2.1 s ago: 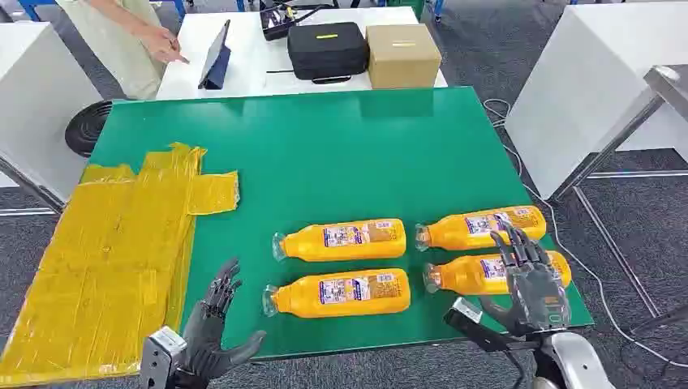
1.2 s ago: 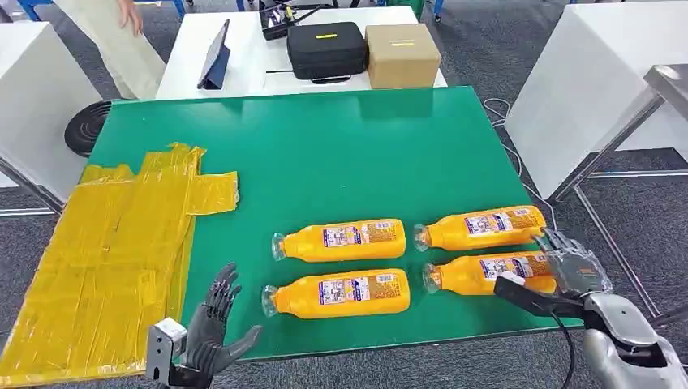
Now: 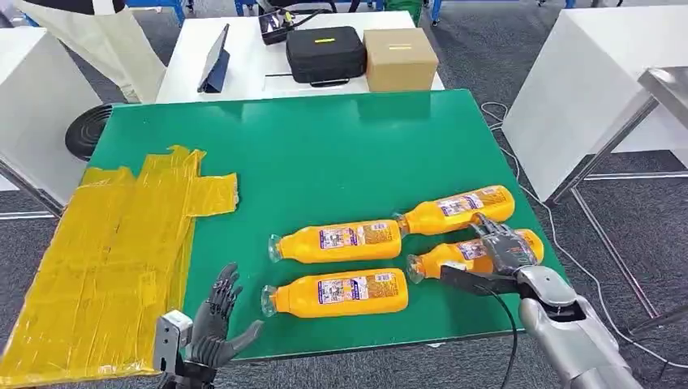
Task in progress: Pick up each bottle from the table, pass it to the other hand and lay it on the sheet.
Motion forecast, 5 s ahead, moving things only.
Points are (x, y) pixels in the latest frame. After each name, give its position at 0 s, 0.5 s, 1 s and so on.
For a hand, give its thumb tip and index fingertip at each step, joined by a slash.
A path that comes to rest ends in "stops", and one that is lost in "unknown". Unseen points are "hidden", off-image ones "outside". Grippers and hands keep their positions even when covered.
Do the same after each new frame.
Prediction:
orange detergent bottle: (477, 256) (479, 261) (484, 269) (465, 261) (446, 253) (402, 246) (355, 247) (324, 242) (294, 245) (273, 252) (271, 255)
smartphone: hidden hidden hidden hidden (154, 4) (193, 6) (205, 13) stops
left robot hand: (260, 323)/(234, 264) (274, 314)/(252, 259) (276, 313)/(256, 257) (270, 315)/(247, 262) (264, 317)/(239, 268) (274, 302)/(248, 240) (285, 287)/(248, 204) (296, 294)/(263, 207) (301, 294)/(268, 204) (299, 290)/(266, 199) (296, 288)/(266, 198)
right robot hand: (473, 273)/(472, 224) (470, 277)/(466, 234) (476, 286)/(473, 248) (457, 283)/(465, 239) (439, 280)/(458, 229) (389, 278)/(406, 215) (344, 278)/(362, 216) (312, 273)/(339, 216) (285, 275)/(314, 221) (269, 283)/(294, 227) (267, 286)/(290, 229)
human hand on the right: outside (175, 15)/(182, 18) outside outside (140, 2)/(157, 5) (190, 9)/(202, 3) (203, 14)/(213, 10) stops
human hand on the left: outside outside outside outside outside outside (168, 16)/(177, 19) (200, 8)/(207, 5) stops

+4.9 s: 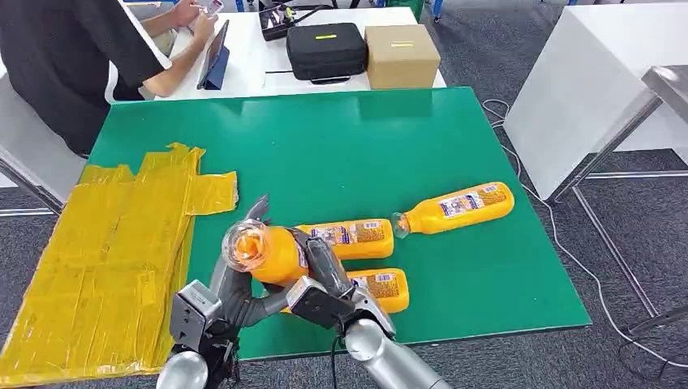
orange detergent bottle: (271, 255) (273, 256) (274, 256) (274, 259) (243, 255) (120, 271) (116, 263) (151, 258) (135, 267) (138, 256) (141, 246)
left robot hand: (296, 290)/(265, 198) (297, 280)/(270, 199) (297, 276)/(286, 224) (295, 279)/(288, 226) (253, 270)/(242, 220) (160, 271)/(118, 234) (181, 279)/(175, 231) (197, 276)/(206, 231) (184, 277)/(190, 244) (192, 273)/(195, 231) (200, 269)/(199, 219)
right robot hand: (267, 286)/(290, 229) (269, 288)/(291, 230) (270, 288)/(292, 229) (277, 301)/(284, 217) (284, 296)/(302, 213) (341, 294)/(372, 224) (369, 302)/(399, 230) (361, 298)/(392, 226) (360, 283)/(390, 211) stops

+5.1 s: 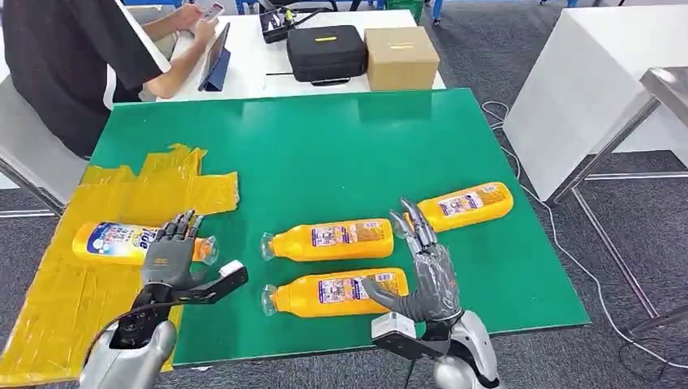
left robot hand: (202, 269)/(200, 216) (189, 244)/(152, 185) (146, 248)/(66, 198) (144, 255)/(47, 206) (144, 314)/(67, 242) (168, 308)/(112, 237) (183, 293)/(136, 227) (191, 284)/(149, 220) stops
right robot hand: (364, 280)/(391, 213) (369, 281)/(397, 215) (380, 280)/(410, 218) (382, 278)/(409, 221) (507, 243)/(521, 186) (536, 226)/(545, 176) (505, 220)/(510, 173) (477, 222)/(477, 189) (473, 223)/(470, 185) (470, 226)/(464, 182) (473, 235)/(465, 183)

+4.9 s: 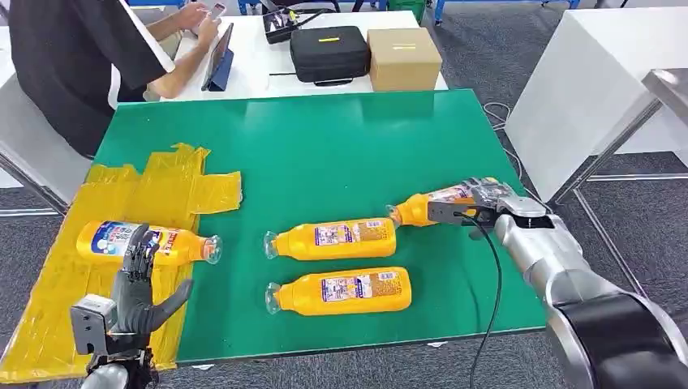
orange detergent bottle: (447, 203) (448, 207) (448, 207) (448, 207) (429, 210) (427, 211) (428, 212) (429, 215) (434, 237) (432, 263) (427, 261)
orange detergent bottle: (330, 240) (330, 240) (330, 240) (330, 240) (313, 245) (313, 245) (313, 245) (313, 245) (311, 245) (305, 247) (305, 247)
left robot hand: (189, 282)/(145, 226) (193, 276)/(152, 220) (197, 273)/(154, 218) (197, 272)/(153, 219) (195, 291)/(149, 234) (196, 290)/(154, 234) (205, 283)/(163, 227) (209, 276)/(168, 221) (213, 273)/(173, 220) (211, 279)/(173, 229) (208, 291)/(169, 242)
right robot hand: (473, 234)/(464, 182) (475, 237)/(467, 187) (473, 238)/(466, 188) (471, 239)/(463, 188) (443, 228)/(444, 188) (441, 228)/(441, 190) (443, 229)/(444, 190) (447, 228)/(450, 190) (454, 231)/(456, 199) (452, 246)/(452, 214) (445, 237)/(447, 196)

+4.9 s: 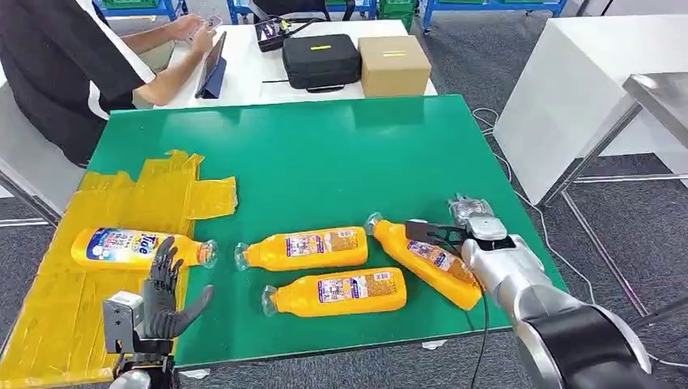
orange detergent bottle: (428, 262) (421, 258) (421, 256) (424, 249) (425, 248) (426, 247) (428, 247) (429, 247) (429, 242) (429, 235) (430, 231)
smartphone: (211, 24) (209, 17) (200, 20) (189, 38) (191, 41) (192, 43) (192, 44) (192, 44) (194, 48) (196, 54) (197, 55)
left robot hand: (210, 288)/(171, 237) (200, 302)/(160, 258) (198, 303)/(156, 263) (198, 304)/(157, 265) (194, 305)/(151, 263) (190, 305)/(144, 262) (168, 298)/(97, 231) (164, 301)/(83, 222) (166, 298)/(85, 218) (167, 292)/(89, 213) (165, 288)/(87, 209)
right robot hand: (447, 241)/(449, 201) (434, 225)/(435, 174) (416, 215)/(415, 152) (388, 243)/(392, 177) (400, 257)/(408, 195) (412, 271)/(425, 212) (420, 277)/(433, 224) (420, 274)/(428, 227) (419, 265)/(429, 225) (419, 255)/(432, 222) (420, 251)/(433, 220)
human hand on the right: (202, 28)/(213, 26) (206, 18)/(217, 18) (197, 20)/(209, 27) (181, 31)/(196, 43) (182, 35)/(195, 44) (184, 38)/(194, 46) (184, 39)/(193, 46) (184, 39)/(193, 46) (186, 43)/(196, 50) stops
human hand on the left: (199, 23)/(205, 18) (197, 14)/(204, 10) (184, 18)/(196, 16) (156, 33)/(163, 31) (145, 48)/(145, 52) (133, 64)/(127, 73) outside outside outside outside outside

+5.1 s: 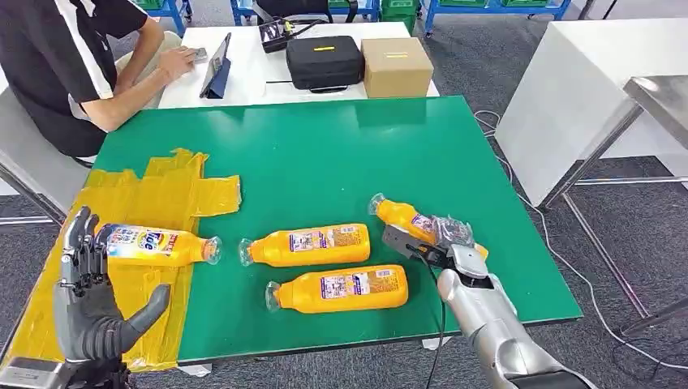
orange detergent bottle: (430, 231) (430, 196) (415, 184) (333, 211) (268, 241) (254, 251) (251, 253) (247, 253) (237, 255) (231, 254) (228, 254)
left robot hand: (165, 287)/(86, 208) (170, 285)/(96, 212) (181, 279)/(117, 206) (217, 278)/(169, 199) (247, 285)/(212, 199) (257, 288)/(228, 201) (262, 285)/(237, 201) (265, 280)/(241, 198) (253, 274)/(224, 188) stops
right robot hand: (420, 250)/(433, 219) (423, 229)/(448, 186) (401, 220)/(443, 178) (328, 247)/(357, 195) (276, 279)/(285, 218) (265, 289)/(269, 227) (265, 290)/(266, 227) (264, 293)/(264, 228) (254, 295)/(257, 232) (251, 293)/(252, 230) (252, 291)/(248, 227)
human hand on the right: (187, 47)/(198, 54) (185, 40)/(196, 47) (182, 38)/(192, 44) (181, 38)/(190, 43) (179, 38)/(189, 43) (177, 37)/(187, 42) (175, 36)/(185, 41) stops

